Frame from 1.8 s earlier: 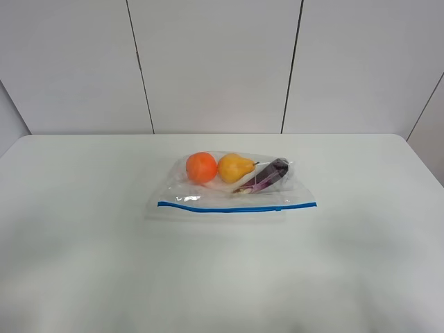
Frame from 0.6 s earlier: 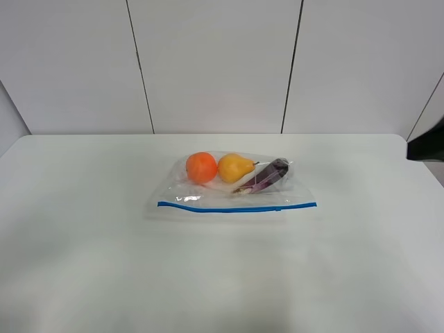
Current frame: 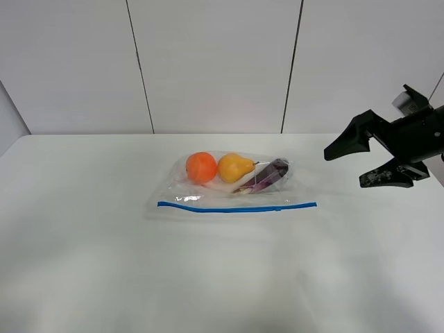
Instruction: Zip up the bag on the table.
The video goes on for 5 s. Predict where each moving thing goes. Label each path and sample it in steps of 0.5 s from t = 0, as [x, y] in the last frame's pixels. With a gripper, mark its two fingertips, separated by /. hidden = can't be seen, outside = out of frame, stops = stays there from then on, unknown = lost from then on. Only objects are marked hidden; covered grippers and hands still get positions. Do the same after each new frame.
clear zip bag of produce with blue zipper: [234, 183] [234, 183] [234, 183] [234, 183] [234, 183] [234, 183] [234, 183] [234, 183] [233, 183] [231, 179] [222, 169]
right gripper: [325, 155]/[360, 182] [303, 185]/[328, 215] [296, 191]/[317, 216] [289, 197]/[306, 217] [287, 200]/[301, 217] [290, 200]/[301, 214] [293, 200]/[302, 211] [295, 202]/[303, 214] [296, 204]/[302, 212] [296, 196]/[299, 202] [282, 180]/[284, 187]

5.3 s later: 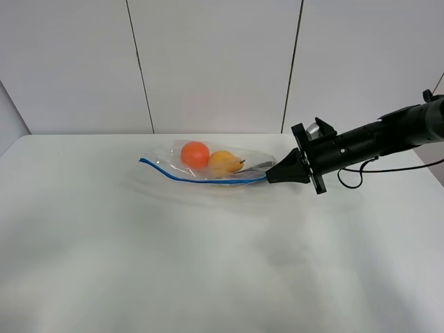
left gripper: outside outside outside outside outside [253, 169]/[222, 134] [253, 189]/[217, 141] [255, 189]/[221, 141] [258, 186]/[225, 139] [254, 182]/[225, 140] [255, 178]/[231, 145]
right gripper: [266, 174]/[268, 180] [267, 169]/[270, 175] [267, 169]/[270, 175] [267, 169]/[270, 175] [267, 169]/[270, 175] [267, 169]/[270, 175] [267, 169]/[270, 175] [267, 166]/[270, 172] [268, 163]/[270, 168] stops

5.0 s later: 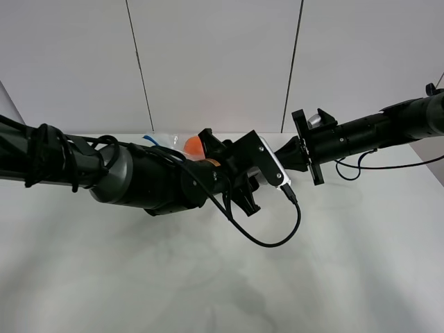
left gripper: [256, 179]/[230, 143] [245, 168]/[240, 162] [243, 167]/[241, 164] [229, 160]/[228, 158] [207, 148]/[206, 147] [185, 137]/[183, 136] [159, 131]/[157, 130] [147, 132]/[146, 131] [136, 137]/[135, 135] [139, 136]/[138, 132] [117, 166]/[97, 168]
right gripper: [267, 160]/[270, 166] [266, 160]/[269, 166] [266, 160]/[269, 166] [264, 158]/[267, 164] [262, 154]/[264, 160] [259, 151]/[261, 157] [259, 155]/[261, 161] [263, 160]/[265, 166] stops

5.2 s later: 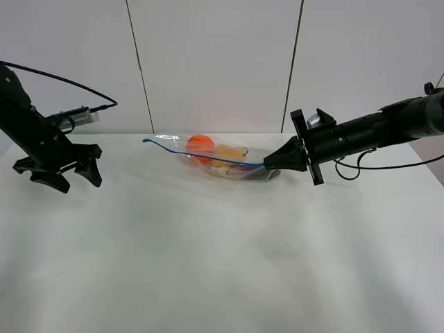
clear zip bag of produce with blue zipper: [217, 157] [216, 158] [215, 161] [216, 163] [216, 166] [216, 172] stops
left gripper: [99, 186]/[67, 192] [74, 183]/[28, 188] [36, 170]/[2, 174] outside outside outside outside outside outside outside outside
right gripper: [264, 161]/[266, 167] [264, 163]/[267, 170] [262, 161]/[271, 178] [259, 156]/[275, 184] [263, 157]/[284, 185] [288, 158]/[317, 174] [325, 140]/[364, 145] [362, 170]/[404, 176] [402, 242]/[443, 253] [430, 273]/[443, 290] outside

